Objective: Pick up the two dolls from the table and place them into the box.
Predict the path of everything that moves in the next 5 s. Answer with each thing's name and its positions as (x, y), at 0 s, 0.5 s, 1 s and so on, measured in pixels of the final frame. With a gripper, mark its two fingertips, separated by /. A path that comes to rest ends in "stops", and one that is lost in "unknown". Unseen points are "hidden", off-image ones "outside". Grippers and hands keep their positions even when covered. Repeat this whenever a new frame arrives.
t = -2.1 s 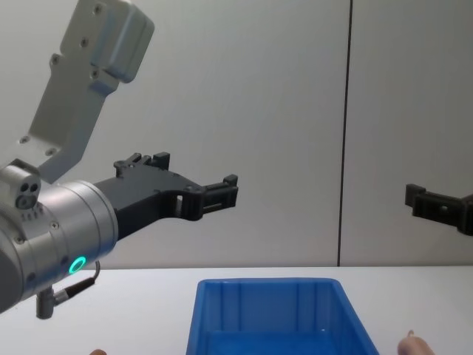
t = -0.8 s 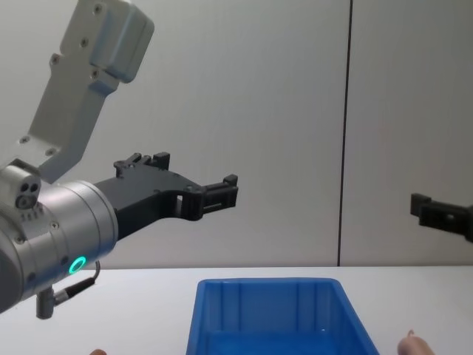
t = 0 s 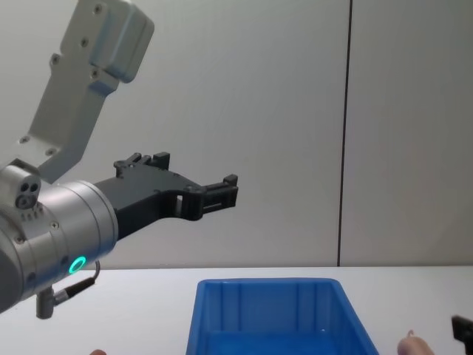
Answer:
blue ball: hidden hidden hidden hidden hidden hidden hidden hidden (436, 268) (372, 265) hidden
right gripper: (457, 328)/(472, 297) outside outside outside outside outside outside outside (419, 277)/(450, 266) (355, 276)/(386, 265) (282, 312)/(317, 295)

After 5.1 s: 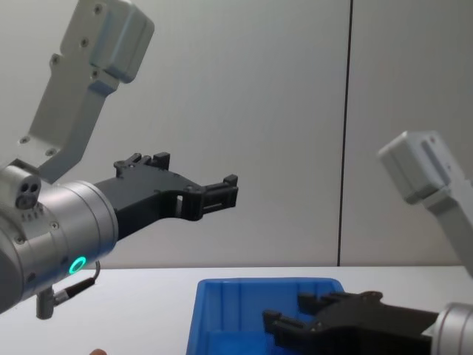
pink toy pig: hidden hidden hidden (416, 348) (416, 348) (416, 348) (416, 348) (419, 337) (406, 281) (349, 262) (300, 294)
right gripper: (268, 321)/(304, 302) (305, 328)/(350, 308) (341, 335)/(396, 314) (377, 342)/(442, 319) outside outside outside (423, 354)/(451, 348) (407, 301)/(434, 292) (352, 285)/(379, 273) (321, 295)/(361, 275)

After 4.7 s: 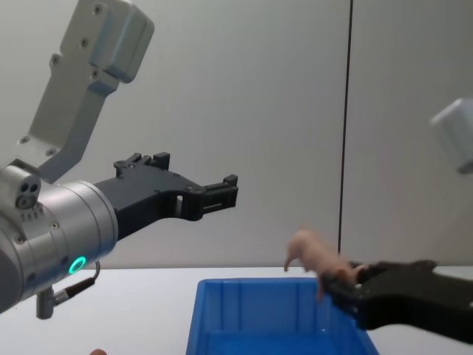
pink toy pig: (322, 259) (286, 318) (264, 354) stops
brown toy animal: (98, 353) (98, 353) (98, 353) (98, 353) (98, 353) (98, 353) (98, 353) (99, 353) (101, 353) (105, 344) (119, 302)
left gripper: (164, 161)/(232, 185) (164, 161)/(232, 185) (164, 161)/(232, 185) (155, 166)/(224, 190) (112, 189)/(185, 213) (66, 251)/(144, 273) (45, 314)/(124, 337) outside outside outside outside
right gripper: (327, 283)/(354, 271) (316, 303)/(366, 279) (338, 318)/(401, 287) (384, 327)/(447, 296) (399, 330)/(462, 299) (405, 332)/(469, 300) stops

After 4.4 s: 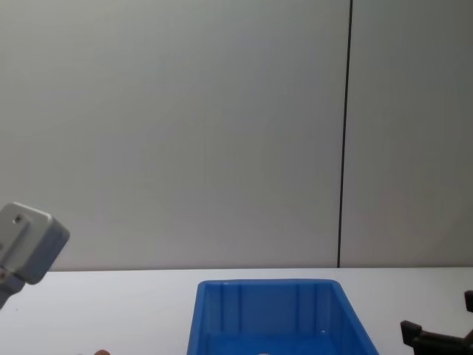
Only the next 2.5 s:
brown toy animal: (102, 353) (116, 311) (130, 268) (150, 243) (197, 287) (243, 331)
left gripper: outside outside outside (135, 223)/(169, 238) (169, 227)/(210, 246) (203, 230)/(252, 253)

